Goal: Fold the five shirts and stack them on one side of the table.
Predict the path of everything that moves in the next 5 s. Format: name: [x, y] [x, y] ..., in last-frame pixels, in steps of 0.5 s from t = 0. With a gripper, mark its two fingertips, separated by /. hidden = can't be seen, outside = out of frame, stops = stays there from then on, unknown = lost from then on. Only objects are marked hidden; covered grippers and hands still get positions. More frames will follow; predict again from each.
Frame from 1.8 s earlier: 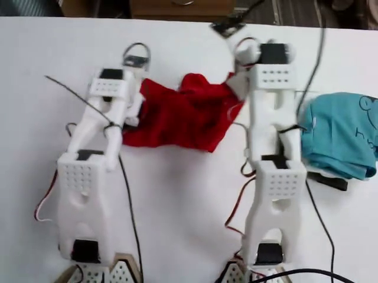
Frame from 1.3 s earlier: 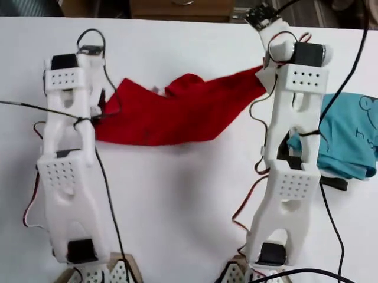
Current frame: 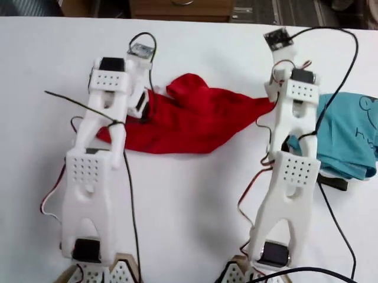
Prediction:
left gripper: [126, 127]/[144, 123] [124, 130]/[141, 129] [122, 133]/[139, 134] [101, 133]/[117, 132] [96, 133]/[113, 132] [96, 133]/[113, 132] [96, 133]/[113, 132] [96, 133]/[113, 132] [104, 126]/[120, 124] [116, 100]/[130, 106] [117, 106]/[127, 111]
right gripper: [275, 105]/[279, 103] [271, 110]/[279, 105] [267, 115]/[279, 107] [260, 117]/[273, 111] [261, 120]/[275, 114] [264, 122]/[279, 117] [268, 124]/[282, 120] [271, 129]/[286, 126] [255, 124]/[269, 117] [251, 150]/[266, 145] [269, 160]/[285, 157]

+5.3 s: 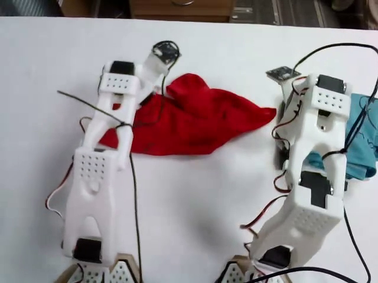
red t-shirt: [178, 120] [173, 121] [169, 121] [165, 122] [162, 125] stops
left gripper: [118, 109]/[126, 114] [107, 119]/[114, 123] [97, 129]/[102, 132] [84, 138]/[88, 140] [75, 144]/[80, 145] [77, 146]/[81, 148] [78, 152]/[82, 153] [78, 150]/[83, 152] [77, 146]/[81, 148] stops
right gripper: [281, 167]/[296, 164] [281, 163]/[296, 159] [282, 159]/[296, 153] [269, 145]/[283, 138] [247, 142]/[261, 134] [245, 158]/[261, 152] [246, 159]/[263, 154] [239, 172]/[255, 166] [243, 173]/[259, 166] [240, 176]/[257, 170] [235, 172]/[251, 165]

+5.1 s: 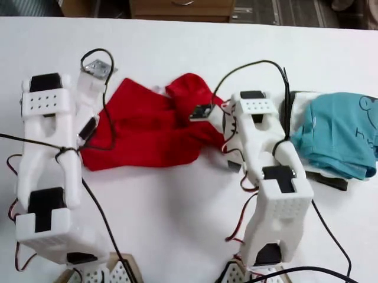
red t-shirt: [161, 127] [161, 127] [161, 127] [161, 127] [161, 127] [161, 126] [161, 122] [163, 110] [177, 112] [189, 129] [179, 136]
left gripper: [77, 146]/[81, 148] [77, 146]/[81, 148] [77, 146]/[81, 148] [77, 146]/[81, 148] [76, 146]/[80, 148] [75, 146]/[79, 148] [72, 133]/[76, 134] [73, 107]/[77, 109] [87, 108]/[91, 111] [103, 129]/[108, 131] [104, 133]/[108, 136]
right gripper: [234, 170]/[250, 164] [232, 169]/[249, 162] [231, 167]/[247, 160] [232, 165]/[244, 159] [233, 164]/[242, 159] [235, 163]/[240, 160] [250, 127]/[255, 125] [262, 91]/[268, 88] [271, 97]/[277, 94] [265, 139]/[270, 136] [245, 179]/[249, 176]

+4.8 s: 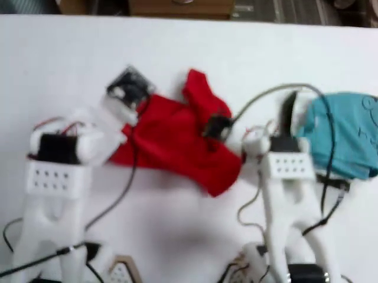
red t-shirt: [180, 136] [178, 137] [178, 137] [178, 137] [174, 128] [191, 124] [206, 121] [206, 125] [201, 144] [196, 142] [196, 142]
left gripper: [110, 134]/[115, 137] [94, 132]/[99, 135] [94, 132]/[99, 135] [94, 132]/[99, 135] [96, 135]/[100, 138] [77, 123]/[82, 125] [59, 110]/[64, 112] [43, 101]/[48, 103] [18, 90]/[25, 92] [7, 91]/[11, 92] [4, 92]/[8, 93]
right gripper: [246, 168]/[250, 166] [243, 195]/[248, 192] [235, 200]/[240, 198] [242, 189]/[246, 187] [281, 127]/[287, 124] [307, 96]/[315, 94] [332, 70]/[342, 70] [354, 64]/[365, 63] [371, 77]/[377, 77] stops

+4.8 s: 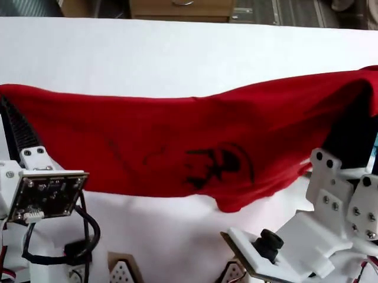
red t-shirt: [194, 140] [199, 146] [199, 146] [195, 158] [183, 127] [181, 116] [184, 128] [187, 143] [188, 149] stops
left gripper: [0, 92]/[3, 93] [10, 93]/[17, 94] [0, 107]/[3, 107] [0, 114]/[3, 114] [21, 76]/[27, 77] [44, 52]/[50, 53] [69, 78]/[74, 80] [82, 110]/[86, 112] [87, 131]/[92, 133] [90, 151]/[94, 153] [93, 164]/[97, 167]
right gripper: [372, 77]/[377, 77] [372, 78]/[377, 78] [373, 81]/[377, 80] [367, 86]/[377, 85] [322, 24]/[333, 22] [284, 12]/[293, 11] [270, 40]/[277, 38] [267, 90]/[274, 88] [270, 126]/[276, 123] [270, 150]/[275, 148] [271, 162]/[277, 160]

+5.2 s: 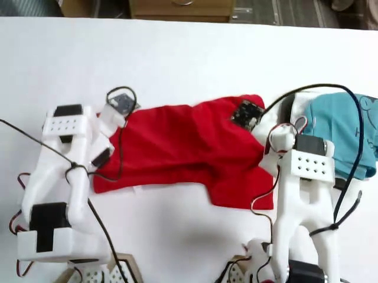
left gripper: [93, 167]/[98, 170] [95, 171]/[100, 173] [95, 173]/[100, 175] [95, 175]/[100, 177] [95, 175]/[100, 177] [97, 179]/[103, 182] [99, 183]/[111, 187] [98, 165]/[117, 172] [100, 144]/[118, 148] [108, 133]/[126, 136] [108, 138]/[126, 141]
right gripper: [272, 164]/[278, 162] [273, 172]/[278, 170] [271, 179]/[277, 177] [272, 182]/[277, 180] [277, 187]/[282, 185] [271, 195]/[277, 192] [265, 201]/[276, 194] [271, 190]/[289, 178] [273, 166]/[291, 152] [262, 132]/[277, 121] [259, 124]/[273, 114]

